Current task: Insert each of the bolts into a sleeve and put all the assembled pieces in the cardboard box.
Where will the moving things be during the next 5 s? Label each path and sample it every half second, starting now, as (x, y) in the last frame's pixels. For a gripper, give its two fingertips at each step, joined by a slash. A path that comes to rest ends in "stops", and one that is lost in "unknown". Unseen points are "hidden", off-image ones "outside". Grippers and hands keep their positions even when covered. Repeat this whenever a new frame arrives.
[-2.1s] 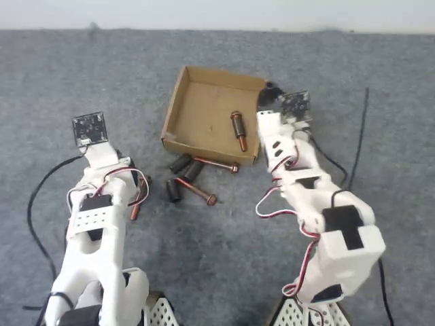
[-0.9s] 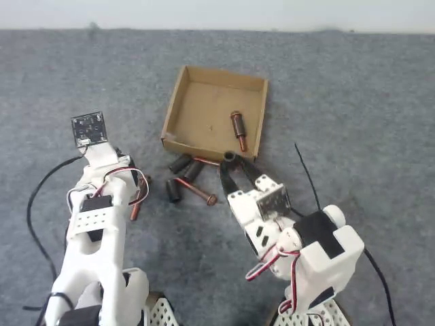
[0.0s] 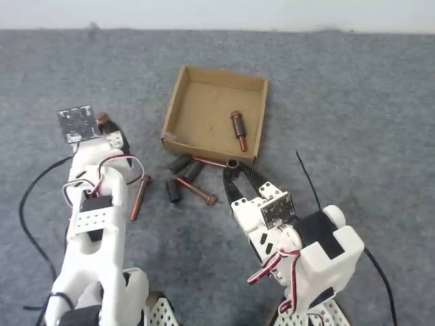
copper bolt: (106, 132) (114, 90) (146, 95) (177, 99) (206, 109) (223, 129) (226, 141) (227, 140) (227, 141) (228, 142) (229, 145)
left gripper: (99, 123)/(107, 121) (108, 84)/(118, 83) (140, 88)/(151, 87) (173, 91)/(183, 92) (203, 102)/(212, 103) (220, 123)/(229, 126) (223, 136)/(232, 139) (224, 135)/(232, 139) (224, 136)/(232, 140) (224, 137)/(232, 140) (225, 140)/(233, 144)

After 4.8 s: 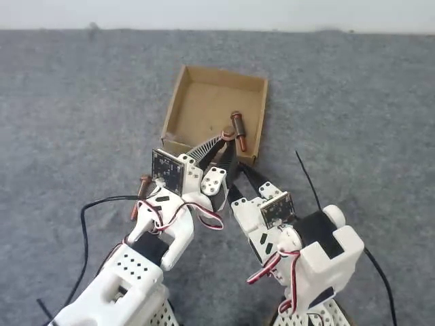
black sleeve: hidden hidden hidden (236, 165) (240, 164) (243, 163) (245, 163) (248, 153) (245, 131) (238, 116) (235, 115)
copper bolt: (228, 142) (230, 149) (232, 157) (235, 163) (239, 164) (243, 164) (244, 164) (248, 155) (245, 133) (238, 118) (233, 118)
left gripper: (224, 137)/(232, 141) (226, 144)/(234, 148) (228, 153)/(236, 157) (221, 158)/(230, 160) (201, 154)/(210, 156) (180, 150)/(190, 151) (127, 164)/(133, 163) (115, 171)/(121, 170) stops
right gripper: (226, 171)/(241, 164) (227, 171)/(241, 164) (228, 170)/(242, 163) (230, 168)/(245, 162) (233, 167)/(248, 160) (236, 165)/(252, 159) (237, 164)/(253, 158) (241, 153)/(258, 149) (237, 131)/(255, 127) (230, 117)/(246, 113) (225, 118)/(240, 114)

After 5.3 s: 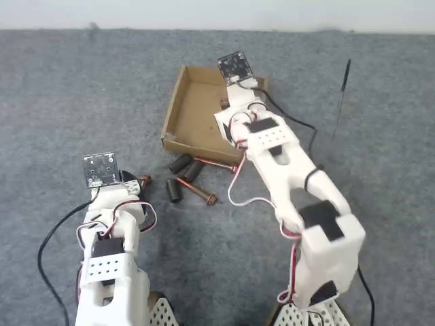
black sleeve: (193, 171) (193, 171) (193, 171) (193, 171) (193, 171) hidden hidden hidden (193, 171) (194, 173) (208, 188)
right gripper: (222, 119)/(236, 114) (220, 128)/(235, 123) (219, 132)/(236, 128) (211, 151)/(230, 147) (199, 167)/(217, 166) (189, 168)/(208, 170) (184, 172)/(203, 177) (182, 172)/(201, 178) (183, 170)/(201, 177) (187, 174)/(202, 178) (201, 190)/(215, 189)

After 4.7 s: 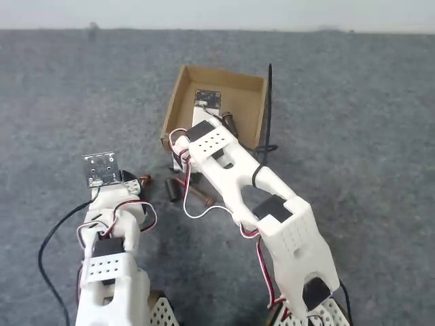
black sleeve: (194, 175) (217, 197) (258, 205) (277, 206) (295, 207) (297, 209) (296, 214) stops
right gripper: (188, 177)/(202, 178) (210, 199)/(224, 196) (251, 204)/(266, 202) (270, 204)/(284, 203) (288, 204)/(302, 204) (290, 206)/(304, 206) (287, 213)/(304, 211) (286, 211)/(304, 209) (285, 209)/(304, 207) (286, 218)/(304, 216) (288, 218)/(304, 217)

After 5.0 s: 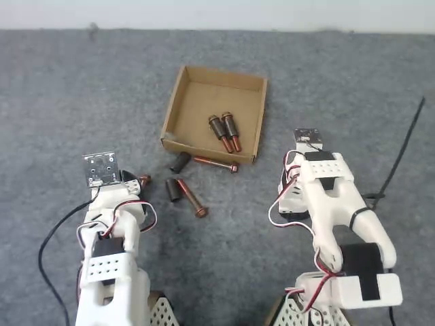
left gripper: (116, 173)/(122, 171) (116, 173)/(122, 171) (116, 173)/(122, 171) (114, 194)/(122, 192) (122, 203)/(130, 202) (122, 196)/(132, 196) (124, 192)/(135, 193) (127, 189)/(138, 190) (129, 185)/(141, 187) (133, 184)/(148, 186) (133, 184)/(150, 187)

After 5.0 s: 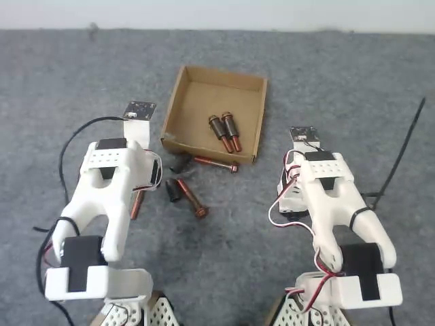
black sleeve: (296, 213) (296, 213) (297, 212) (298, 212) (298, 212) (298, 212) hidden hidden (285, 107) (286, 118) (286, 132)
left gripper: (133, 184)/(150, 187) (132, 186)/(149, 189) (135, 189)/(152, 192) (137, 189)/(148, 191) (136, 185)/(145, 186) (133, 180)/(141, 181) stops
right gripper: (289, 217)/(302, 216) (289, 217)/(302, 216) (291, 216)/(304, 215) (291, 215)/(304, 215) (291, 215)/(304, 215) (291, 215)/(304, 215) (291, 200)/(304, 199) (290, 154)/(303, 153) (280, 117)/(295, 117) (278, 121)/(293, 120) (278, 135)/(294, 134)

